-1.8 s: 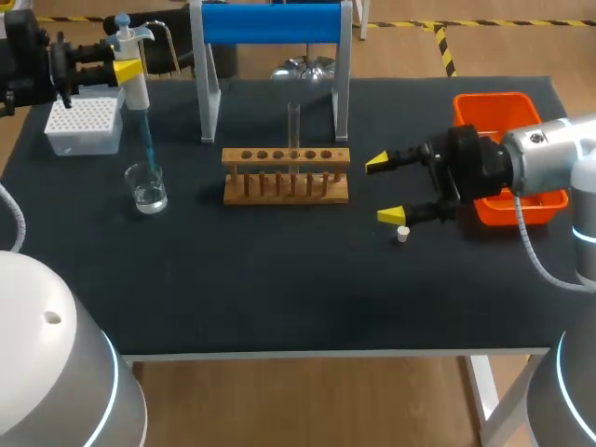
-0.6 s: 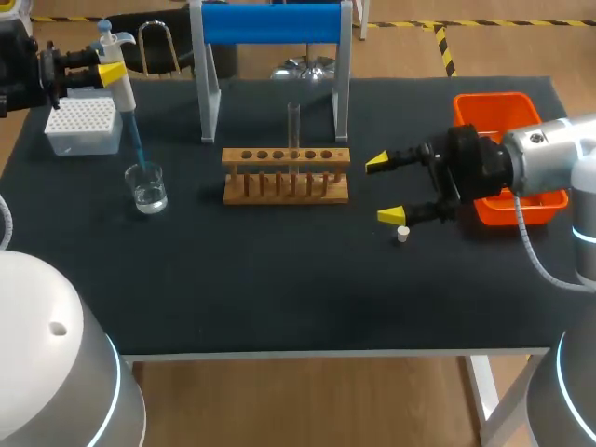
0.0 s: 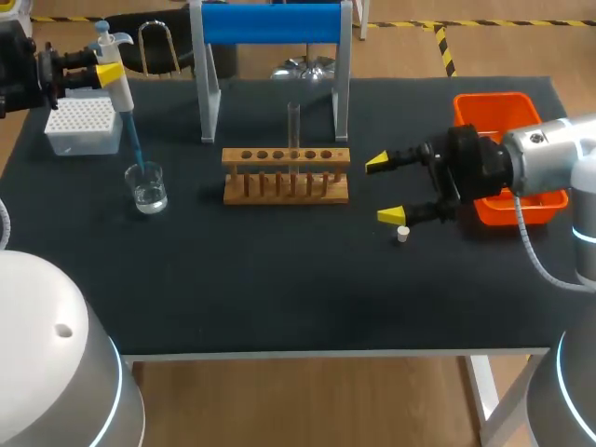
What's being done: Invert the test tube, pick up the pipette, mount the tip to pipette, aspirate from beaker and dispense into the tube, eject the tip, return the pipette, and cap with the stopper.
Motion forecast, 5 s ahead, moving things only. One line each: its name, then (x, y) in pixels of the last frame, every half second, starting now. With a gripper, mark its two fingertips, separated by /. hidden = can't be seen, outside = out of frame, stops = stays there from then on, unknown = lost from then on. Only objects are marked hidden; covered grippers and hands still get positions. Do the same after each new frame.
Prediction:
robot's right gripper: (374, 214)/(363, 172) (374, 214)/(363, 172) (350, 214)/(342, 172) (295, 228)/(287, 183) (247, 230)/(250, 186) (218, 223)/(229, 181) (199, 223)/(216, 183) (185, 221)/(205, 184) (181, 224)/(202, 188) stops

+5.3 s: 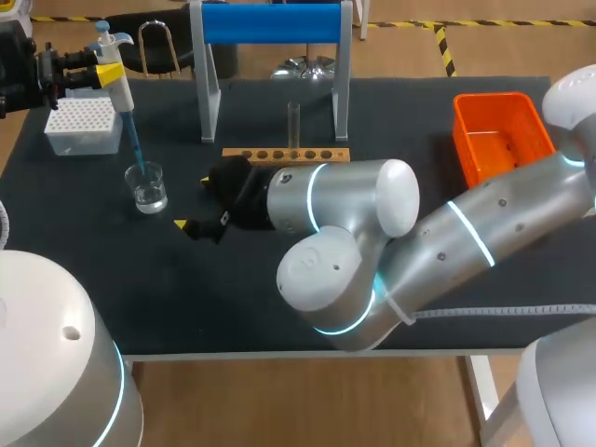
white pipette with blue tip: (116, 85) (116, 87) (117, 92) (118, 99) (120, 105) (123, 110) (122, 114) stops
robot's left gripper: (120, 56)/(122, 64) (119, 55)/(121, 65) (118, 66)/(120, 75) (119, 70)/(121, 79) (122, 79)/(124, 88) (125, 83)/(127, 92) (124, 86)/(125, 95) stops

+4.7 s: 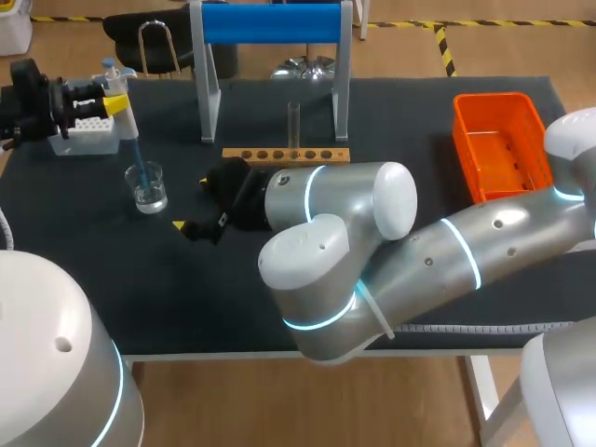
robot's right gripper: (174, 224)/(198, 188) (174, 224)/(198, 188) (162, 218)/(183, 178) (146, 180)/(166, 137) (141, 144)/(150, 120) (124, 104)/(124, 104) (107, 82)/(107, 82) (100, 65)/(100, 65) (94, 58)/(94, 58) (89, 51)/(89, 51) (90, 53)/(90, 53)

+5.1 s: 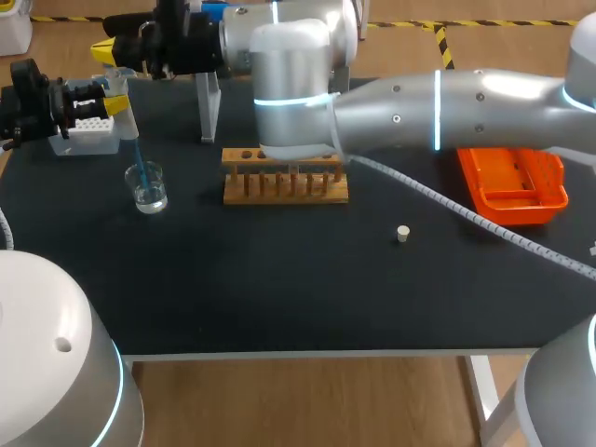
robot's right gripper: (90, 53)/(90, 53) (90, 56)/(90, 56) (94, 68)/(94, 68) (91, 66)/(91, 66) (95, 41)/(97, 33) (151, 76)/(157, 40) (233, 95)/(235, 59) (298, 106)/(298, 71) (308, 132)/(305, 98) (298, 147)/(296, 115) (282, 154)/(282, 119)

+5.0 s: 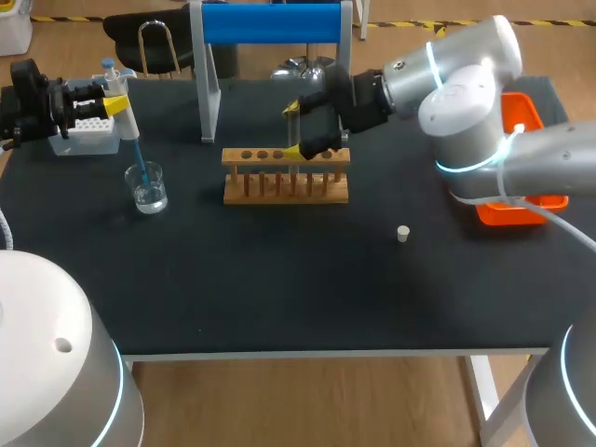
white pipette with blue tip: (123, 115) (123, 115) (123, 115) (123, 115) (123, 115) (123, 115) (123, 115) (122, 111) (124, 100) (131, 81) (156, 55)
robot's left gripper: (125, 89)/(127, 97) (125, 89)/(127, 97) (125, 89)/(127, 97) (125, 89)/(127, 97) (125, 89)/(127, 97) (125, 89)/(127, 97) (125, 89)/(127, 97) (125, 85)/(127, 94) (123, 75)/(125, 84) (129, 51)/(130, 61) (160, 22)/(161, 32)

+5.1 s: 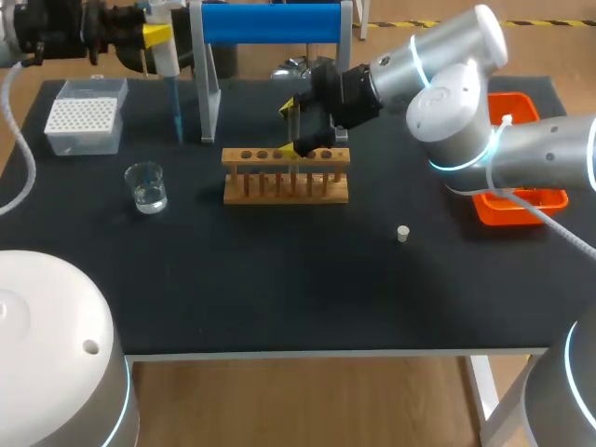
white pipette with blue tip: (164, 49) (208, 27) (237, 15) (240, 14) (259, 7) (283, 2) (292, 2) (292, 3) (292, 5) (293, 8) (293, 11)
robot's left gripper: (169, 17)/(170, 27) outside outside outside outside outside outside outside outside outside outside

